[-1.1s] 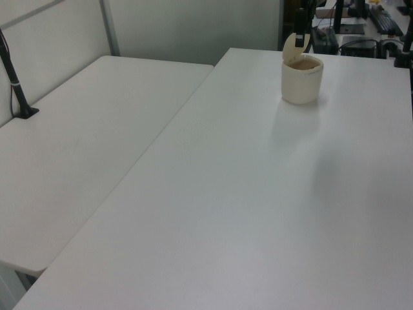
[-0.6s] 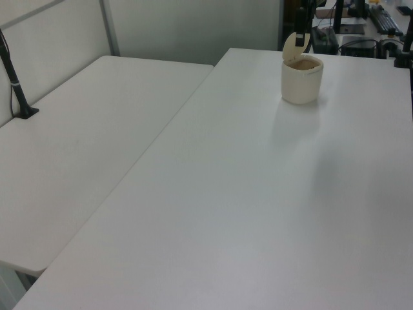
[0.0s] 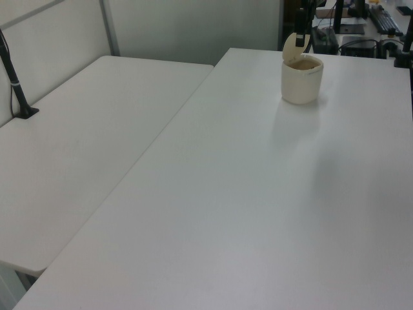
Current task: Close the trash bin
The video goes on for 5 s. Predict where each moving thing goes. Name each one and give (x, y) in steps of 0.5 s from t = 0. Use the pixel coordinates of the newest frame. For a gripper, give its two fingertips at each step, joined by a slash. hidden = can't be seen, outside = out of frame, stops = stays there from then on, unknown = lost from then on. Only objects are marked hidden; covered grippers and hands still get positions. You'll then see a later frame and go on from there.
cream trash bin lid: (296, 46) (296, 46) (296, 46) (296, 46) (296, 46) (296, 46) (296, 46) (296, 46) (297, 47) (300, 53) (302, 62)
gripper: (306, 34)/(299, 46) (304, 41)/(301, 47) (303, 44)/(302, 44) (304, 43)/(304, 43) (306, 28)/(306, 29) (300, 23)/(300, 23) (297, 19)/(297, 19) (297, 24)/(296, 24) (301, 33)/(301, 33) (308, 45)/(308, 45) (310, 62)/(310, 62)

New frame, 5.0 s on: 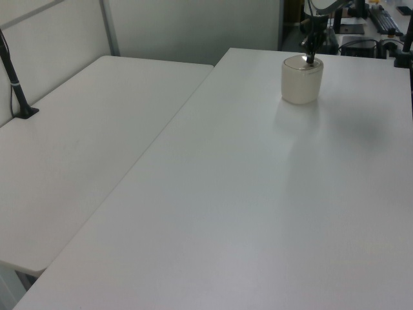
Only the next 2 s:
gripper: (310, 62)/(310, 63) (311, 63)/(310, 63) (298, 50)/(298, 50) (303, 37)/(303, 37) (306, 41)/(304, 45)

